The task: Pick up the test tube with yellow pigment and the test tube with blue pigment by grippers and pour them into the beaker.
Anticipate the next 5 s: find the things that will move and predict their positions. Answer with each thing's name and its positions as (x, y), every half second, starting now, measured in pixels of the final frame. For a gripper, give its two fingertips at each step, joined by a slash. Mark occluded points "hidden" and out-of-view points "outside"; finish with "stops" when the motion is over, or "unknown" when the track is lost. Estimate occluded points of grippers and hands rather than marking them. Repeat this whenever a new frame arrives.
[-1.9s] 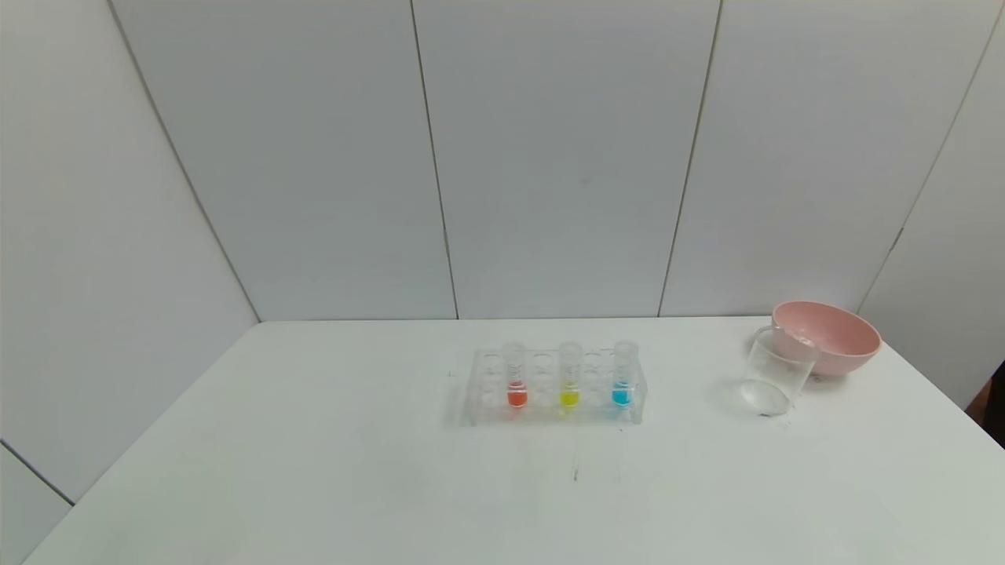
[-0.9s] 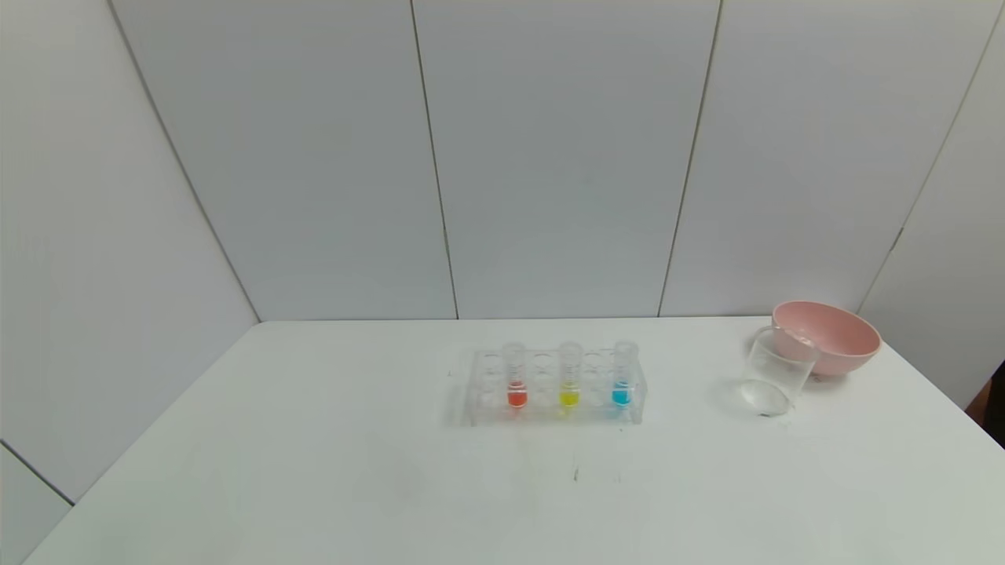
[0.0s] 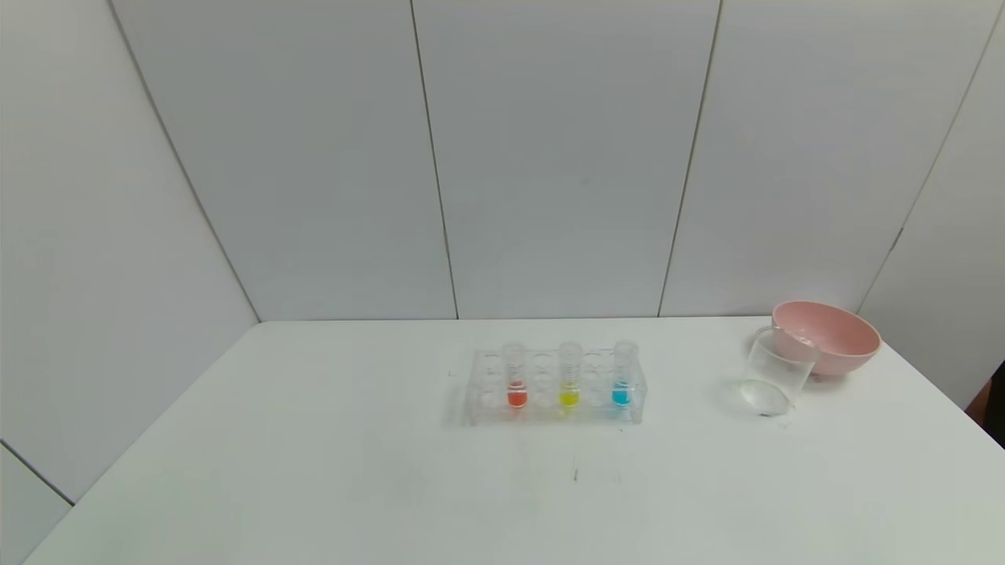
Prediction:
robot's right gripper: outside outside (951, 410)/outside (818, 393)/(911, 385) (700, 436)/(792, 419) (595, 465)/(684, 444) (545, 441)/(628, 422) (542, 403)/(617, 391) (536, 380)/(609, 369) (538, 370)/(607, 360) (538, 360)/(605, 350)

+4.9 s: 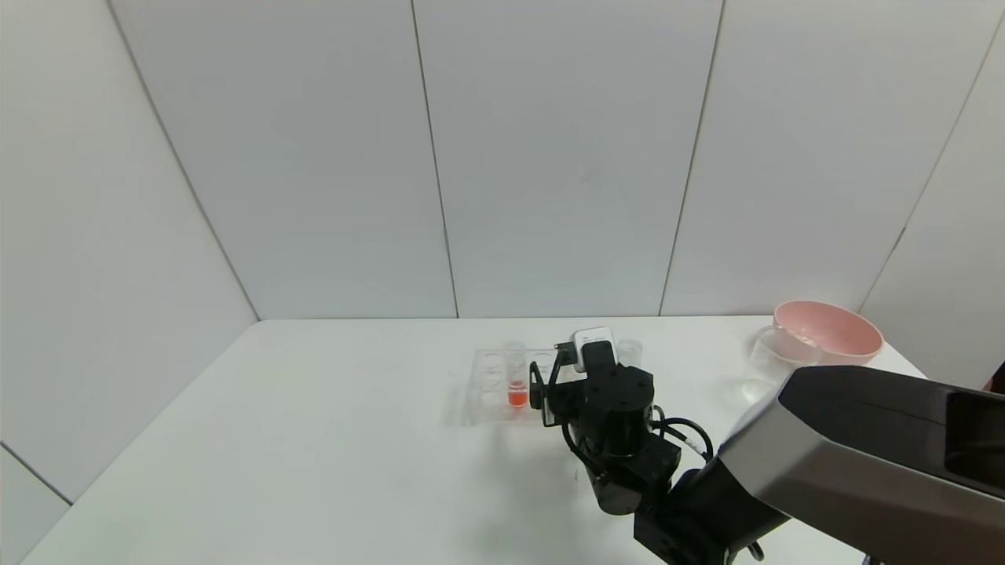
test tube with yellow pigment: hidden hidden hidden hidden hidden hidden hidden (576, 345) (644, 346) (728, 347) (812, 348)
robot's right gripper: (538, 360)/(605, 351) (537, 358)/(602, 349) (552, 353)/(592, 348) (559, 354)/(579, 351) (557, 347)/(578, 344) (560, 322)/(581, 319) (558, 314)/(580, 311) (550, 318)/(571, 311) (607, 345)/(624, 332) (710, 361)/(720, 346) (781, 336)/(789, 321)

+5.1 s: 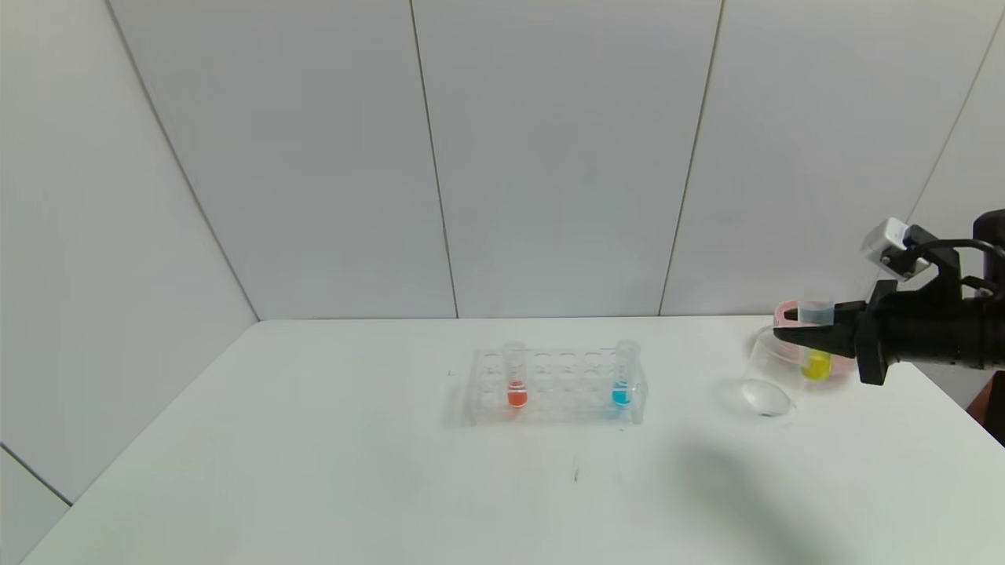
test tube with yellow pigment: (817, 341) (839, 302) (858, 306) (872, 305) (867, 307) (859, 311) (858, 316) (858, 322) (859, 326) (861, 325) (867, 322)
robot's right gripper: (786, 326)/(794, 312) (811, 290)/(820, 279) (829, 306)/(836, 293) (838, 307)/(844, 292) (832, 313)/(836, 296) (833, 320)/(835, 303) (830, 332)/(831, 313) (824, 340)/(824, 321) (828, 343)/(827, 324) (834, 342)/(833, 323) (839, 342)/(836, 322)

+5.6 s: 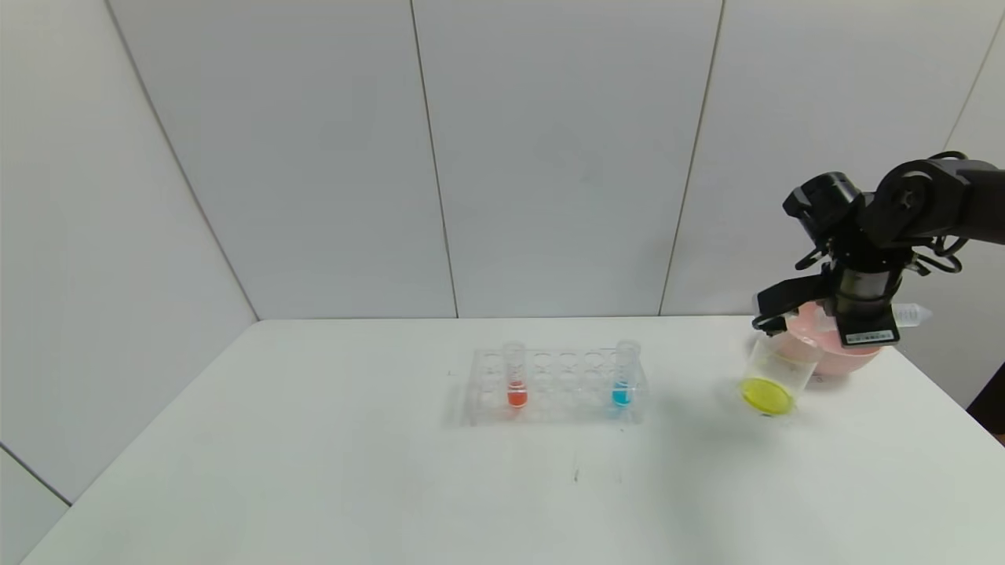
test tube with yellow pigment: (873, 319) (856, 316) (810, 303) (786, 269) (814, 229) (854, 260) (869, 280) (860, 274) (833, 288) (816, 329) (813, 336)
robot's right gripper: (852, 334)/(847, 314) (845, 333)/(840, 313) (778, 315)/(780, 297) (751, 258)/(756, 247) (793, 206)/(803, 202) (834, 239)/(850, 237) (850, 263)/(866, 263) (840, 251)/(857, 252) (822, 265)/(839, 266) (814, 257)/(851, 259) (769, 250)/(818, 254)

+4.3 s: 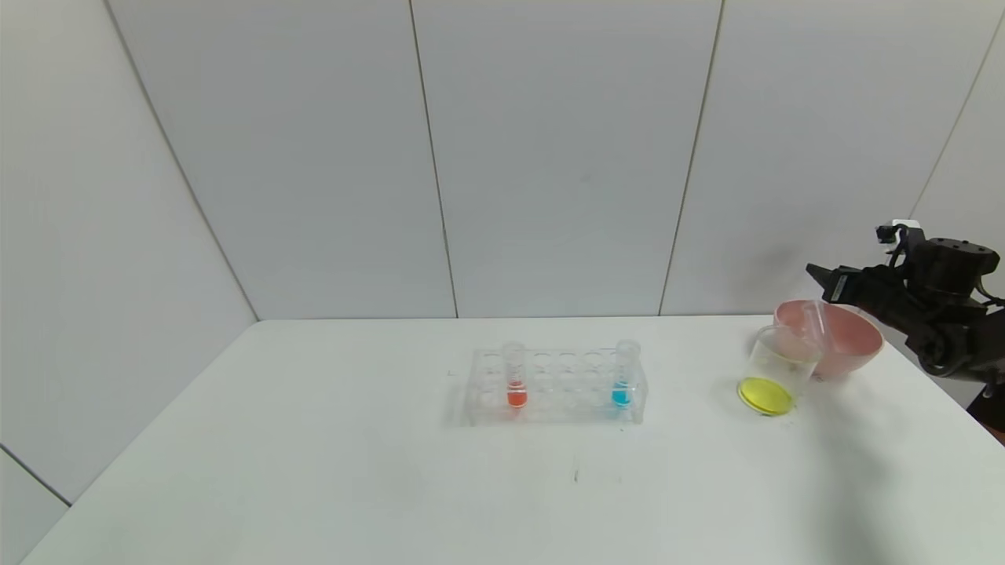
robot's right gripper: (815, 263)/(845, 265) (789, 255)/(835, 257) (726, 240)/(780, 243) (665, 278)/(729, 277) (653, 330)/(735, 334) (630, 388)/(718, 386) (615, 409)/(701, 402) (601, 397)/(682, 391) (592, 368)/(666, 363) (590, 355)/(660, 352) (606, 349)/(641, 347)

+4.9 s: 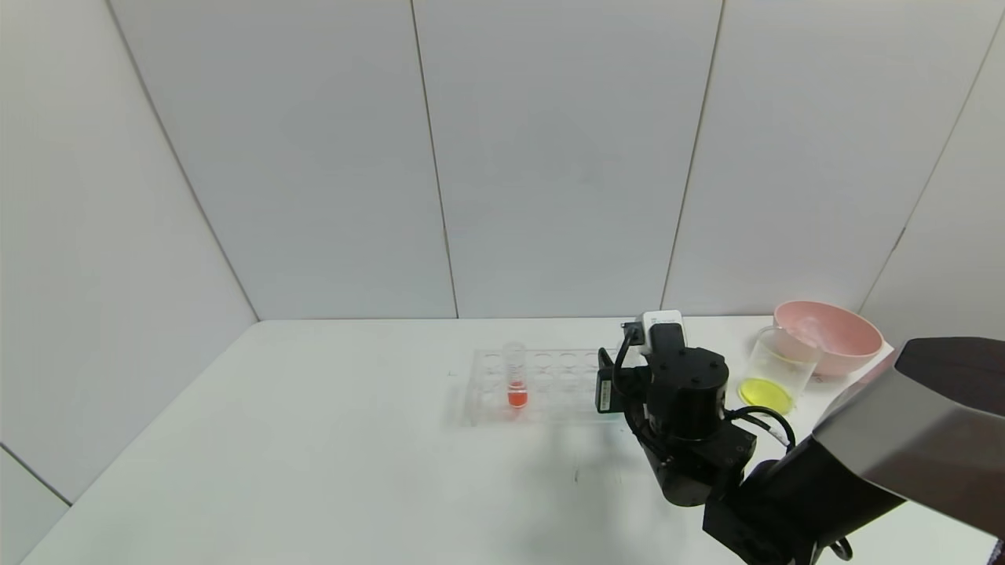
test tube with blue pigment: hidden hidden hidden hidden hidden (650, 334) (711, 338) (788, 342) (855, 343) (859, 327) (860, 315)
robot's right gripper: (603, 349)/(643, 347) (613, 351)/(632, 351) (615, 343)/(634, 342) (626, 300)/(648, 298) (630, 290)/(652, 289) (635, 304)/(654, 298) (730, 321)/(743, 314) (829, 321)/(837, 313) (853, 314)/(859, 305) (840, 288)/(847, 279) (832, 292)/(839, 282)

